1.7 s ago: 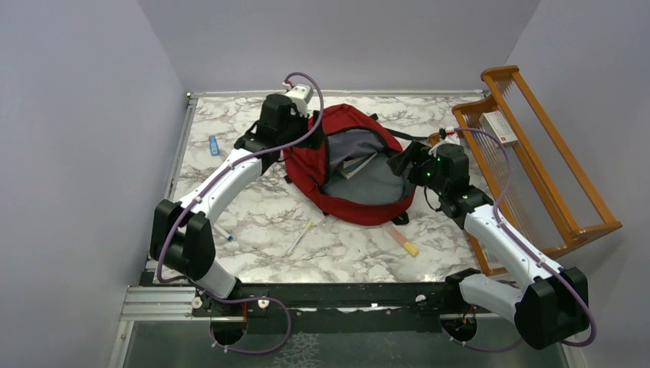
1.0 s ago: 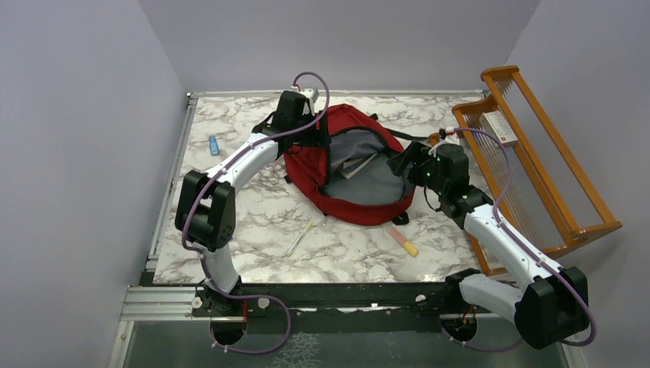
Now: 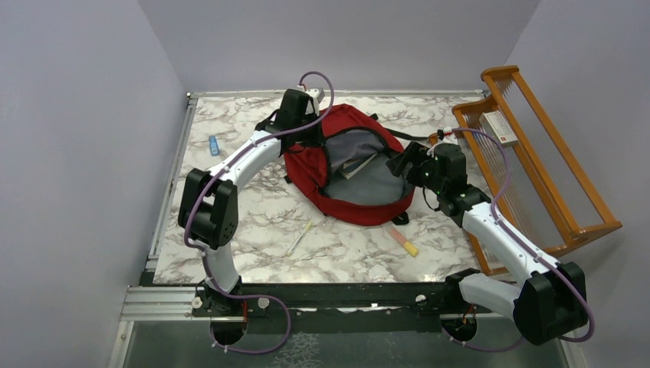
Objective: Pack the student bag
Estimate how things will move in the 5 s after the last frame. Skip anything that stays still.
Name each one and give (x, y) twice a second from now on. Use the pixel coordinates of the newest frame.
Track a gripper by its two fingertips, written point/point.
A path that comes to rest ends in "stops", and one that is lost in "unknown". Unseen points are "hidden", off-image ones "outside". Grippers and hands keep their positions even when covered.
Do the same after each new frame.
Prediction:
robot's left gripper: (325, 141)/(325, 141) (348, 148)/(348, 148) (355, 184)/(360, 188) (337, 154)/(355, 165) (344, 136)/(362, 153) (351, 133)/(364, 146) (360, 134)/(361, 135) (358, 128)/(358, 128) (345, 126)/(356, 132) (295, 118)/(315, 121) (248, 143)/(273, 135)
robot's right gripper: (390, 162)/(409, 170) (394, 158)/(414, 167) (420, 149)/(439, 162) (409, 159)/(431, 171) (400, 177)/(422, 188) (401, 178)/(421, 186) (401, 182)/(421, 189) (403, 180)/(423, 187) (396, 170)/(418, 173) (357, 169)/(374, 162) (308, 187)/(317, 177)

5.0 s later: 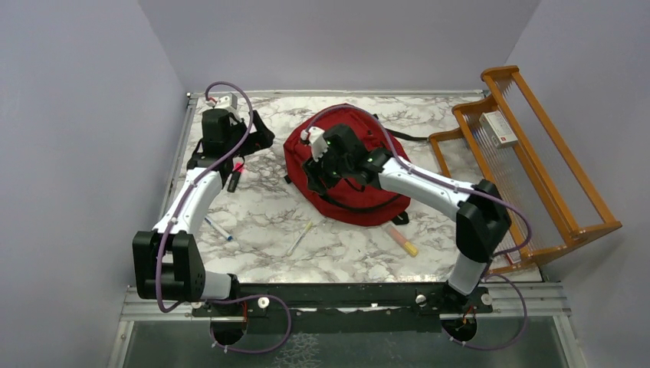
robot's left gripper: (248, 142)/(273, 134) (246, 153)/(272, 145) (248, 156)/(273, 149) (249, 158)/(274, 151) (250, 160)/(275, 153) (257, 163)/(280, 155) (289, 177)/(309, 168) (297, 183)/(313, 172) (306, 178)/(311, 175) (299, 163)/(299, 163) (292, 155)/(292, 155)
robot's right gripper: (308, 187)/(318, 176) (304, 184)/(310, 177) (306, 186)/(311, 179) (309, 184)/(312, 179) (310, 185)/(310, 185) (298, 184)/(298, 184) (301, 191)/(301, 191) (300, 192)/(300, 192) (301, 193)/(301, 193) (303, 195)/(303, 195) (319, 208)/(319, 208)

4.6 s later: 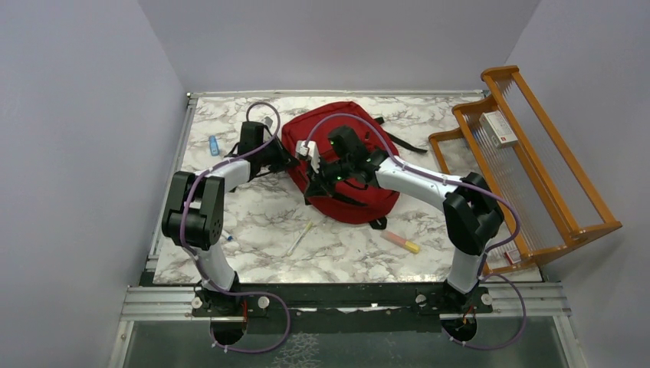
robot's left gripper: (298, 161)/(298, 161) (292, 154)/(292, 154) (292, 155)/(293, 154) (284, 140)/(297, 141) (314, 166)/(323, 184) (326, 181)/(328, 199) (328, 186)/(328, 192) (325, 191)/(325, 191) (321, 195)/(321, 195) (319, 197)/(319, 197) (321, 188)/(322, 208)
robot's right gripper: (304, 196)/(304, 196) (322, 207)/(322, 207) (338, 201)/(338, 201) (329, 193)/(329, 193) (333, 185)/(333, 185) (334, 185)/(334, 185) (334, 187)/(334, 187) (340, 186)/(340, 186) (362, 185)/(362, 185) (386, 175)/(386, 175) (378, 168)/(378, 168)

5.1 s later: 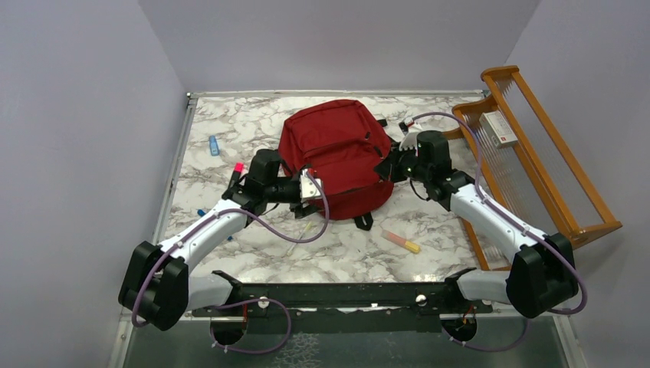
robot's left gripper: (324, 185)/(326, 208) (363, 190)/(365, 215) (365, 192)/(369, 206) (363, 183)/(369, 203) (363, 194)/(365, 199) (360, 206)/(360, 206) (358, 219)/(359, 219) (355, 220)/(355, 220) (354, 218)/(354, 218) (362, 205)/(368, 221) (337, 167)/(351, 185)
robot's right gripper: (376, 168)/(376, 168) (370, 170)/(370, 170) (370, 174)/(370, 174) (370, 175)/(370, 175) (372, 176)/(372, 176) (379, 172)/(379, 172) (391, 159)/(391, 159) (385, 150)/(385, 150) (381, 147)/(381, 147) (386, 123)/(386, 123) (398, 112)/(404, 112)

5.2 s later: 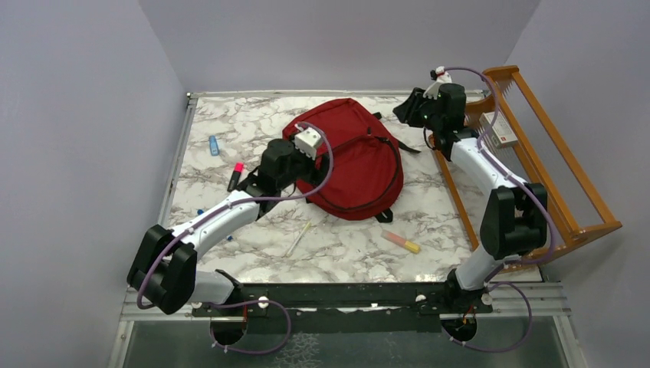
robot's left gripper: (314, 154)/(334, 167) (305, 160)/(325, 166) (315, 176)/(334, 184) (327, 185)/(345, 195) (331, 190)/(348, 199) stops
robot's right gripper: (394, 110)/(401, 111) (372, 114)/(379, 116) (363, 129)/(369, 131) (364, 133)/(364, 133) (366, 124)/(366, 124) (370, 127)/(370, 127) (368, 128)/(372, 129) (371, 129)/(371, 129) (354, 136)/(354, 136) (366, 131)/(374, 131) (371, 127)/(381, 129)

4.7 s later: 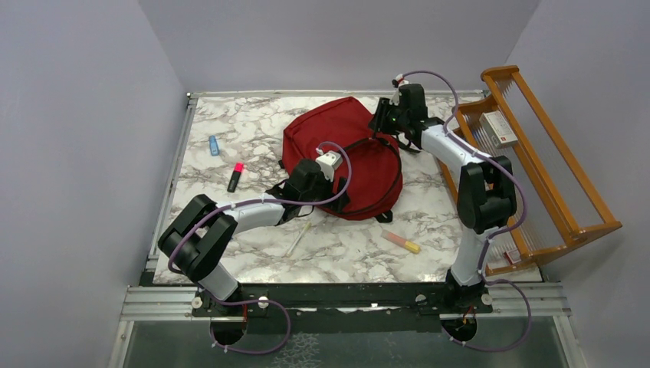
robot's left gripper: (333, 191)/(350, 200) (332, 191)/(350, 200) (332, 190)/(350, 200) (332, 190)/(350, 200) (332, 190)/(350, 200) (332, 191)/(350, 200) (332, 193)/(349, 202) (330, 195)/(347, 205) (329, 193)/(347, 202) (307, 165)/(328, 170) (303, 149)/(325, 156)
robot's right gripper: (368, 126)/(377, 127) (373, 126)/(382, 129) (366, 130)/(373, 134) (369, 133)/(370, 134) (374, 129)/(374, 129) (338, 135)/(338, 135) (306, 158)/(306, 158) (288, 168)/(288, 168) (285, 170)/(290, 166) (325, 135)/(340, 130) (335, 152)/(352, 155)

